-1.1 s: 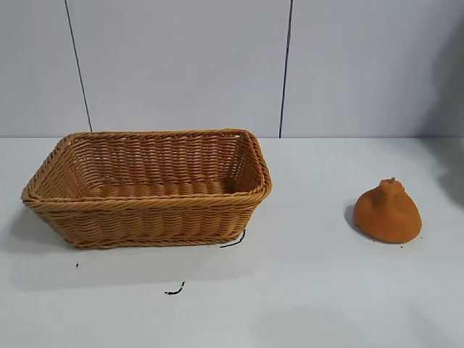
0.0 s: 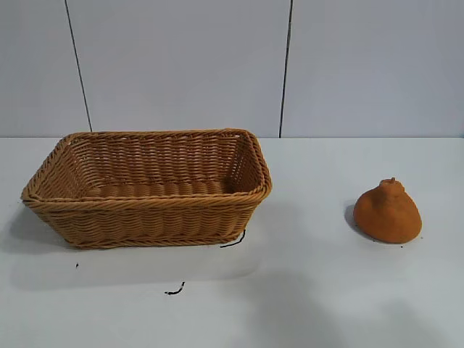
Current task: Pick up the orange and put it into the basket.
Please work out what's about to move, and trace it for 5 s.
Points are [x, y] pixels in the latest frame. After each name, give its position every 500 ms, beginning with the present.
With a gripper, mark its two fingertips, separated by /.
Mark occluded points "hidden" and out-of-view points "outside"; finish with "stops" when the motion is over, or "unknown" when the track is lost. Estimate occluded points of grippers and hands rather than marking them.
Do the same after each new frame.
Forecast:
orange with knobbed top: [388, 212] [388, 212] [389, 209] [390, 205] [357, 139] [315, 57] [237, 89] [174, 177] [168, 187] stops
black robot gripper: outside [398, 121]/[463, 120] [391, 154]/[443, 150] [382, 200]/[413, 191] [347, 145]/[373, 135] [305, 64]/[330, 55] [221, 87]/[255, 77] [145, 161]/[196, 149] [171, 121]/[227, 112] [302, 103]/[357, 101] outside

